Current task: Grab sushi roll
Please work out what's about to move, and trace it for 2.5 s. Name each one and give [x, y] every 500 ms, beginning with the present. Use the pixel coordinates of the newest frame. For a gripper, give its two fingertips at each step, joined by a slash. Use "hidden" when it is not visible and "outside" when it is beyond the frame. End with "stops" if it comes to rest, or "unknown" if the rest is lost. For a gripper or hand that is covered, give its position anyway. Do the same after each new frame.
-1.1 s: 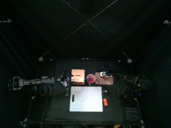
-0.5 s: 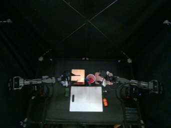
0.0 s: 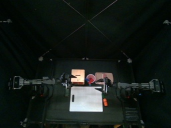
left gripper: [77, 86]/[77, 77] [76, 86]/[76, 78] [72, 85]/[70, 79] [65, 90]/[65, 84] [65, 94]/[66, 88] [66, 96]/[67, 90]

